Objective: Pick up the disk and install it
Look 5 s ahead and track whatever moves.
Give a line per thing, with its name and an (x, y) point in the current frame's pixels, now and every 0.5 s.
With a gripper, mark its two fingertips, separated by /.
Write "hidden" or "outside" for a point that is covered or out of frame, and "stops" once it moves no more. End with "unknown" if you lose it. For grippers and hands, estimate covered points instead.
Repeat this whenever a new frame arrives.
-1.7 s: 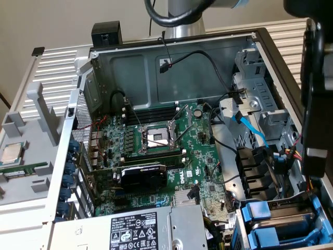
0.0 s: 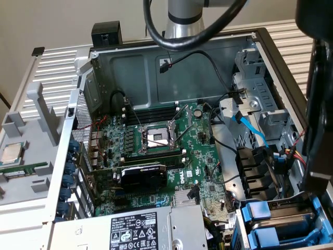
black two-finger gripper: (309, 152)/(314, 191) (307, 151)/(315, 189) (306, 149)/(316, 188) (305, 149)/(316, 187) (308, 155)/(319, 194) (309, 158)/(321, 199) (310, 160)/(323, 202) (311, 158)/(325, 200) (311, 156)/(328, 199) (311, 155)/(331, 197) (310, 153)/(332, 195)

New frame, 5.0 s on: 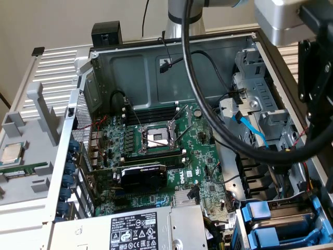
black two-finger gripper: (310, 153)/(332, 195) (307, 153)/(332, 194) (304, 154)/(332, 193) (302, 154)/(329, 193) (300, 156)/(327, 194) (300, 160)/(326, 199) (300, 164)/(325, 203) (300, 171)/(324, 209) (301, 174)/(324, 212) (303, 177)/(325, 214) (305, 179)/(327, 215)

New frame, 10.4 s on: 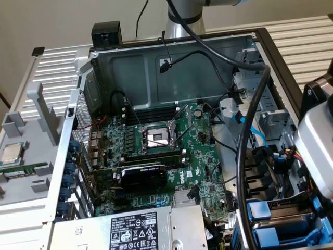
black two-finger gripper: (304, 182)/(323, 215) (302, 181)/(320, 213) (299, 181)/(314, 212) (297, 180)/(311, 211) (297, 180)/(312, 211) (297, 181)/(311, 212) (296, 182)/(311, 213) (296, 183)/(310, 214) (295, 184)/(310, 214) (295, 185)/(310, 215) (294, 186)/(311, 216)

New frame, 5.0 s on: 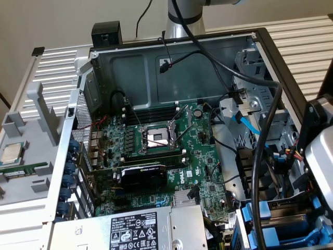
black two-finger gripper: (294, 186)/(311, 216) (294, 188)/(312, 218) (294, 189)/(313, 219) (292, 190)/(312, 220) (291, 190)/(312, 220) (290, 191)/(312, 220) stops

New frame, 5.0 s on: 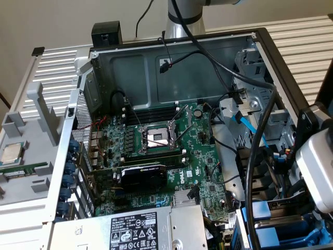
black two-finger gripper: (288, 191)/(313, 219) (288, 191)/(314, 219) (288, 191)/(314, 218) (288, 191)/(314, 217) (288, 191)/(314, 216) (288, 191)/(314, 216) (288, 191)/(314, 217) (288, 192)/(314, 217) (290, 194)/(310, 214) (292, 196)/(307, 211) (292, 196)/(307, 211)

